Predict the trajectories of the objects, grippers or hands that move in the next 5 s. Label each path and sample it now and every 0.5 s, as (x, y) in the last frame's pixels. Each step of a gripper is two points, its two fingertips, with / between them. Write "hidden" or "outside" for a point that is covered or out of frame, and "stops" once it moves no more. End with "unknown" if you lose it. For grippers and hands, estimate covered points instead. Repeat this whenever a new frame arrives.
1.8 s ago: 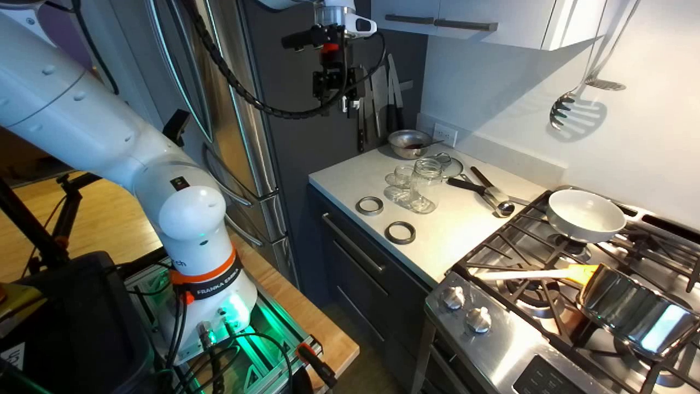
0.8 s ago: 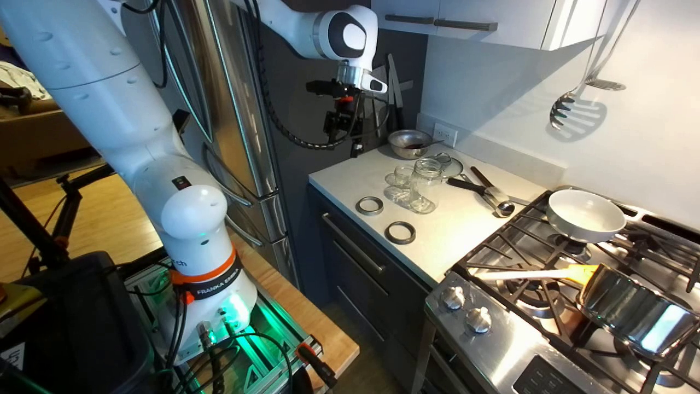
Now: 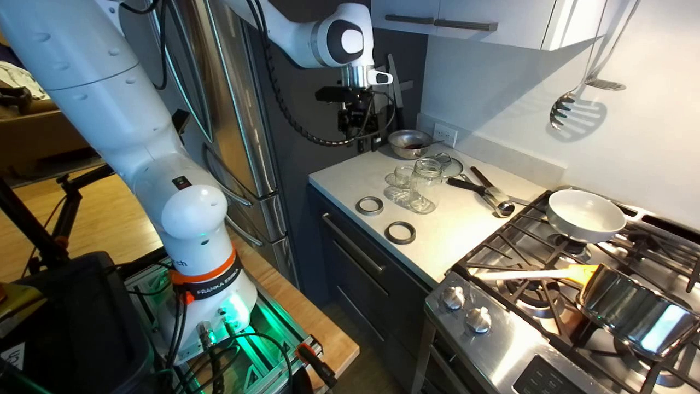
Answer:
gripper: (375, 151)/(352, 148) (377, 172)/(353, 167) (377, 176)/(354, 171) (376, 184)/(353, 177) (381, 199)/(358, 191) (386, 208)/(364, 198) (385, 211)/(364, 200) (383, 213)/(367, 204) (384, 214)/(368, 205) stops

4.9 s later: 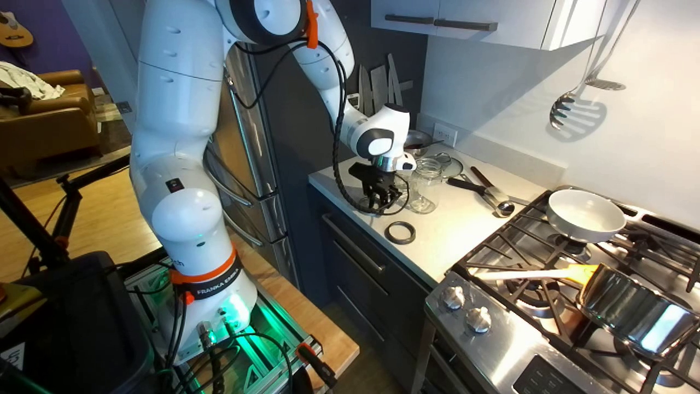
silver jar lid ring: (370, 206) (371, 204) (370, 200) (373, 193) (378, 184) (380, 171) (382, 164) (390, 162) (399, 161) stops
gripper: (381, 214)/(371, 208) (381, 214)/(372, 209) (378, 213)/(376, 211) (378, 212)/(377, 211) (386, 198)/(385, 197) (393, 181)/(391, 180) (393, 173)/(392, 173) (403, 169)/(402, 169) (413, 163)/(412, 163) stops

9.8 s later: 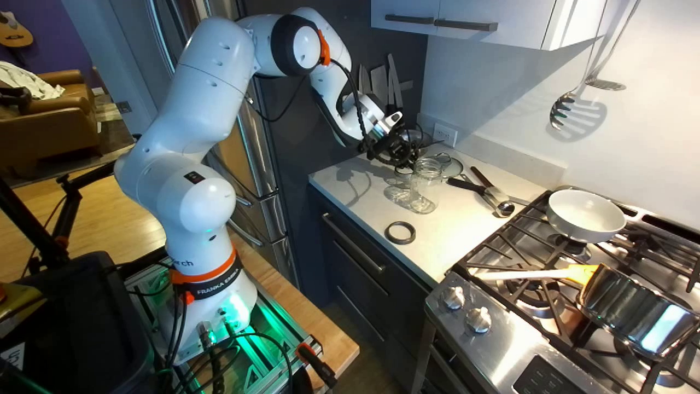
gripper: (421, 168)/(418, 171) (426, 163)/(412, 172) (428, 161)/(414, 171) (430, 159)/(415, 169) (432, 159)/(416, 170) (433, 159)/(416, 170) (434, 157)/(416, 169) (435, 157)/(417, 168) (438, 159)/(420, 171) stops

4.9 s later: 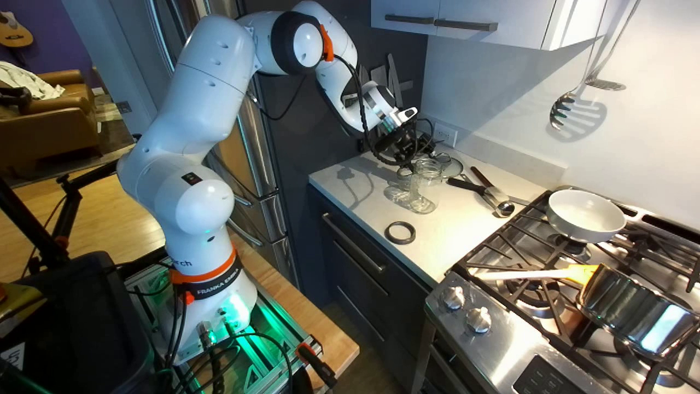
gripper: (437, 162)/(418, 173) (440, 159)/(421, 169) (444, 159)/(425, 170) (442, 162)/(423, 173) (436, 166)/(417, 177) (436, 164)/(416, 174) (434, 152)/(414, 160) (424, 151)/(403, 154) (413, 165)/(390, 163) (410, 187)/(384, 183) (404, 217)/(377, 209)

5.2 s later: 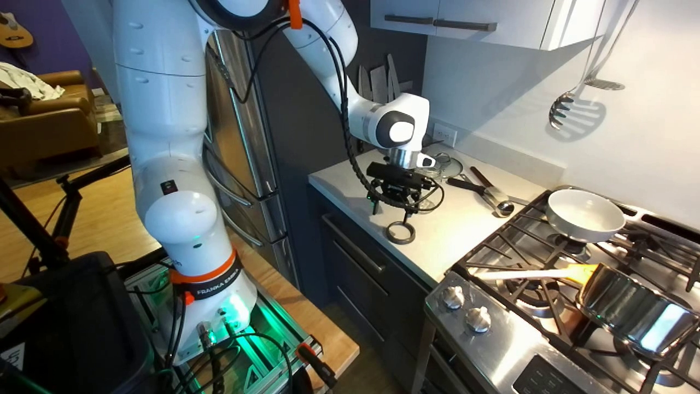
dark jar lid ring: (400, 232) (400, 232) (400, 232) (400, 232) (400, 232) (400, 232) (400, 232) (401, 231) (404, 228) (413, 215) (418, 191)
gripper: (405, 224)/(377, 215) (407, 224)/(379, 215) (419, 234)/(390, 225) (417, 238)/(397, 231) (420, 236)/(401, 229) (415, 236)/(410, 234) (422, 239)/(406, 232) (415, 237)/(412, 236) (416, 236)/(414, 235) (427, 222)/(425, 221) (437, 195)/(434, 195)

